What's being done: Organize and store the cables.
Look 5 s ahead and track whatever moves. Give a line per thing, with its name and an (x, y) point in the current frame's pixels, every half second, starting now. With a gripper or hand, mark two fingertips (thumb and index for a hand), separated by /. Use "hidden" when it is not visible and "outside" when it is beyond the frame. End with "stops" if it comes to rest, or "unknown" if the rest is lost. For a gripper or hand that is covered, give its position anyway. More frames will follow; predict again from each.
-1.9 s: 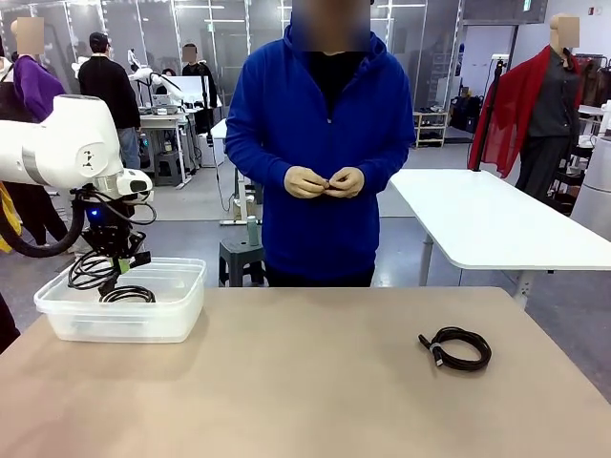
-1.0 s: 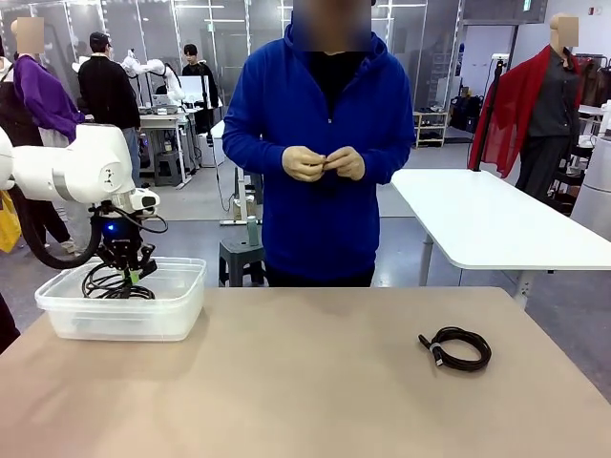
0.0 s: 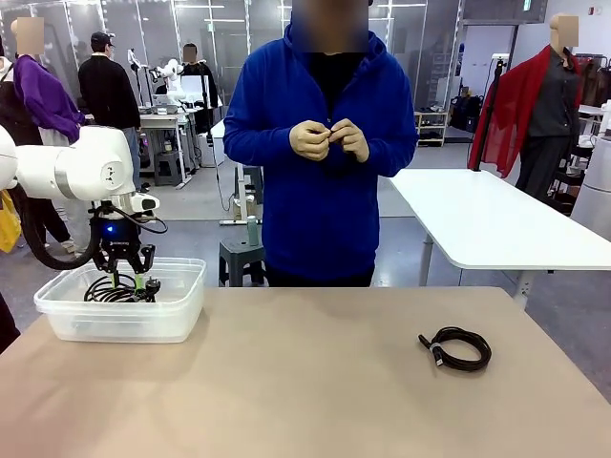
coiled black cable with grey strap: (338, 153) (339, 151) (339, 152) (339, 164) (336, 194) (346, 184) (348, 178) (347, 173) (346, 167) (342, 177) (345, 178)
hand on the left: (326, 129)/(329, 133) (330, 128)/(335, 131) (331, 129)/(337, 133) (329, 151)/(336, 154) (318, 196)/(329, 201) (331, 185)/(339, 191) (334, 177)/(340, 184) (334, 168)/(339, 179) (333, 160)/(337, 173) (333, 177)/(332, 187) (339, 177)/(335, 185)
hand on the right: (333, 128)/(330, 137) (338, 127)/(333, 137) (339, 129)/(333, 139) (339, 150)/(336, 158) (340, 190)/(348, 199) (349, 179)/(346, 191) (353, 172)/(346, 184) (354, 167)/(347, 179) (356, 161)/(348, 173) (349, 170)/(343, 182) (354, 172)/(345, 184)
robot's left gripper: (140, 284)/(116, 283) (143, 281)/(107, 280) (138, 279)/(101, 278) (138, 280)/(101, 279) (138, 280)/(101, 279) (138, 279)/(101, 278) (118, 260)/(83, 256) (79, 259)/(56, 247) (35, 260)/(24, 236) (10, 240)/outside (9, 240)/outside

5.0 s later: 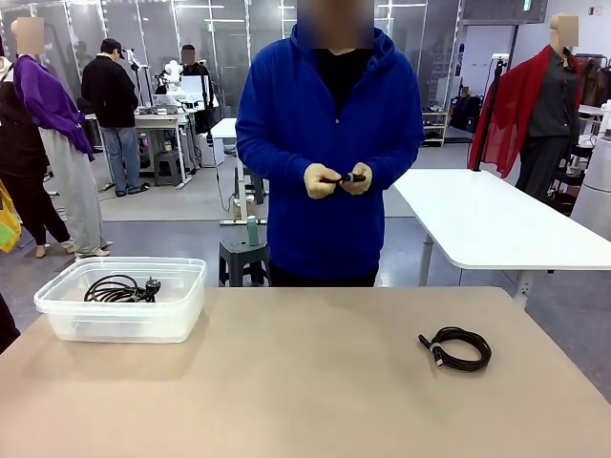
coiled black cable with grey strap: (345, 178) (350, 199) (380, 202) (392, 195) (376, 184) (346, 184) (311, 189) (288, 190) (285, 190) (283, 194) (281, 195)
hand on the left: (339, 177)/(335, 185) (344, 199)/(339, 207) (381, 198)/(375, 207) (393, 190)/(388, 200) (371, 182)/(369, 192) (338, 184)/(340, 194) (302, 194)/(304, 200) (279, 195)/(281, 201) (280, 186)/(280, 197) (279, 190)/(283, 200) (271, 196)/(281, 201)
hand on the right: (354, 172)/(345, 184) (355, 193)/(356, 204) (389, 197)/(385, 208) (399, 190)/(392, 201) (382, 176)/(375, 189) (354, 174)/(347, 189) (317, 181)/(313, 193) (293, 182)/(291, 194) (293, 181)/(290, 193) (293, 188)/(290, 197) (289, 190)/(286, 199)
robot's right gripper: outside outside outside (607, 272)/(598, 299) (550, 296)/(525, 319) (533, 307)/(507, 328) (534, 306)/(505, 326) (486, 336)/(449, 347) (478, 339)/(438, 347) (470, 347)/(431, 354) (461, 350)/(421, 355)

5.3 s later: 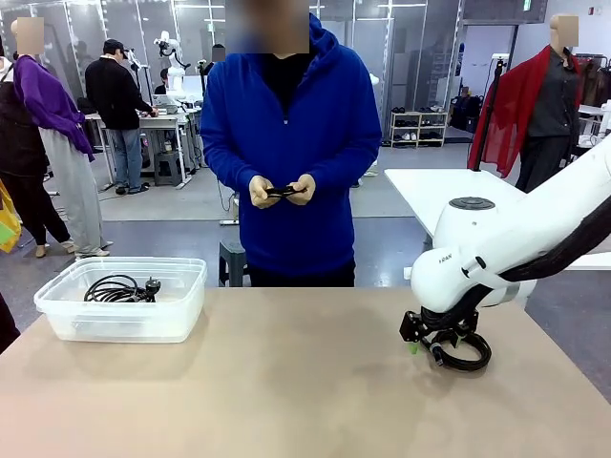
coiled black USB cable: (458, 349) (458, 349) (459, 349) (473, 335) (440, 324) (384, 326) (334, 344) (286, 365) (285, 371) stops
coiled black cable with grey strap: (284, 191) (301, 184) (318, 185) (347, 199) (356, 185) hidden hidden (403, 156) hidden hidden hidden
hand on the left: (265, 196)/(279, 199) (286, 187)/(297, 193) (304, 188)/(311, 193) (273, 253)/(288, 257) (265, 266)/(266, 274) (280, 272)/(277, 279) outside outside (401, 165)/(399, 176) outside outside
hand on the right: (291, 185)/(287, 197) (312, 179)/(305, 189) (330, 179)/(322, 191) (350, 181)/(340, 187) (360, 149)/(338, 176) outside outside (410, 145)/(404, 156) outside outside outside
robot's right gripper: (455, 350)/(417, 354) (437, 354)/(429, 355) (438, 355)/(431, 355) (448, 341)/(441, 342) (421, 326)/(413, 326) (358, 330)/(350, 331) (292, 353)/(285, 353) (260, 370)/(253, 370) (273, 372)/(248, 372) (278, 370)/(241, 368) (304, 352)/(256, 354)

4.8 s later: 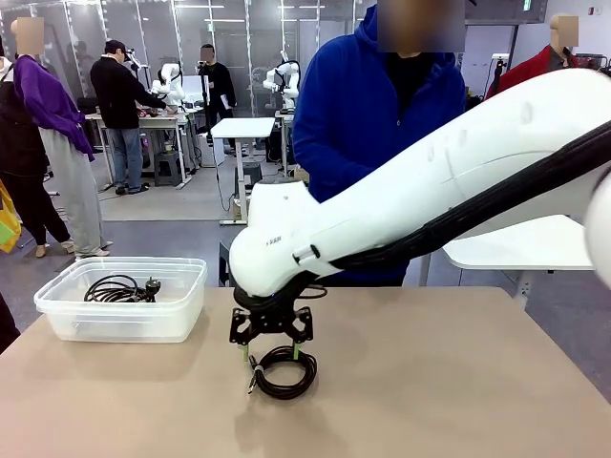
coiled black cable with grey strap: hidden hidden (420, 193) (419, 195) (411, 198) (406, 203) (393, 219) (385, 225) (384, 247) (423, 299) (450, 335)
hand on the left: outside outside (417, 188)/(415, 204) (416, 190)/(414, 207) (397, 195)/(402, 208) (392, 196)/(399, 211) (369, 211)/(391, 229) (365, 219)/(380, 237) (372, 241)/(367, 255) (341, 258)/(340, 269) (315, 264)/(313, 274)
hand on the right: outside outside (428, 183)/(421, 196) (423, 182)/(417, 199) (413, 179)/(403, 194) (428, 191)/(408, 213) (439, 203)/(408, 231) (412, 205)/(401, 234) (390, 239)/(400, 248) (420, 284)/(431, 289) (434, 295)/(447, 301)
robot's left gripper: (8, 239)/outside (15, 236)/outside (49, 235)/(24, 231) (73, 250)/(45, 249) (119, 262)/(84, 266) (163, 290)/(127, 297) (173, 295)/(137, 301) (188, 300)/(148, 308) (235, 321)/(186, 333) (258, 334)/(209, 344) (269, 342)/(222, 350)
robot's right gripper: (290, 361)/(244, 361) (332, 327)/(284, 332) (426, 275)/(389, 280) (519, 235)/(502, 247) (563, 243)/(550, 261) (589, 248)/(574, 266) (591, 260)/(576, 279) stops

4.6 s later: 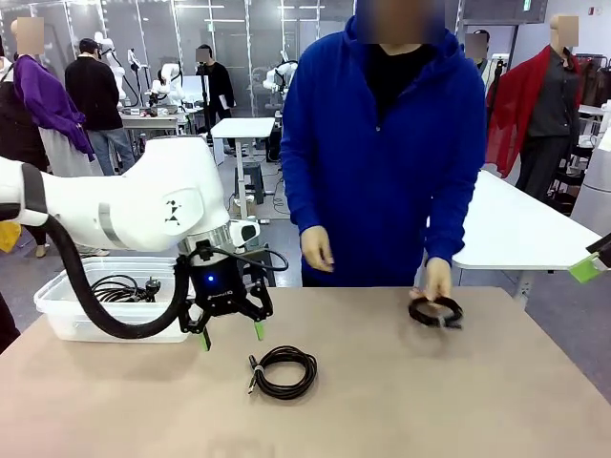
coiled black cable with grey strap: (436, 312) (454, 341) (464, 359) stops
hand on the left: (330, 260)/(331, 270) (311, 265)/(309, 275) (293, 273)/(288, 283) (290, 279)/(284, 287) (295, 280)/(290, 287) (291, 261)/(287, 272) (290, 259)/(285, 271) (255, 253)/(250, 264) (196, 240)/(191, 252) outside outside
hand on the right: (432, 296)/(442, 299) (435, 295)/(449, 301) (414, 283)/(425, 290) (393, 269)/(398, 274) (395, 267)/(398, 273) (399, 280)/(405, 286) (405, 281)/(411, 288) (376, 279)/(381, 286) (325, 277)/(328, 283) (316, 277)/(321, 284) (334, 275)/(338, 282)
robot's left gripper: (260, 335)/(211, 344) (270, 343)/(223, 351) (274, 337)/(228, 344) (279, 340)/(233, 346) (281, 347)/(235, 352) (278, 357)/(233, 360) (275, 363)/(230, 364) (274, 361)/(231, 361) (272, 361)/(230, 358) (274, 365)/(231, 363) (279, 368)/(236, 367)

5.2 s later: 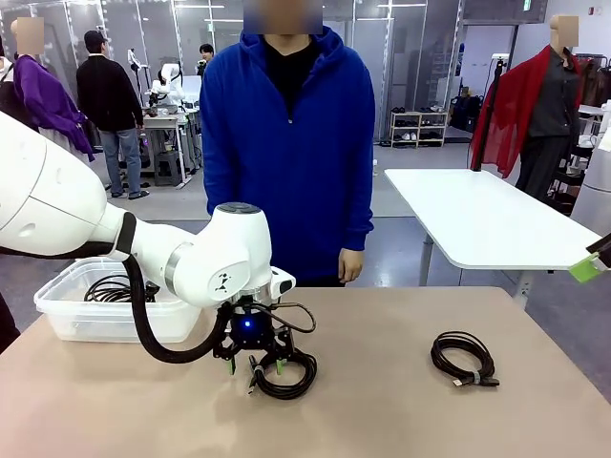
coiled black USB cable: (284, 372) (284, 372) (284, 373) (281, 371) (269, 350) (257, 329) (251, 320) (235, 307) (196, 281) (162, 270) (157, 269)
robot's left gripper: (279, 369)/(236, 368) (271, 374)/(243, 374) (261, 376)/(254, 376) (261, 375)/(256, 375) (249, 337)/(242, 337) (227, 317)/(220, 317) (228, 319)/(221, 318) (212, 300)/(205, 300) (175, 273)/(169, 272) (143, 261)/(137, 260) (134, 261)/(128, 259)

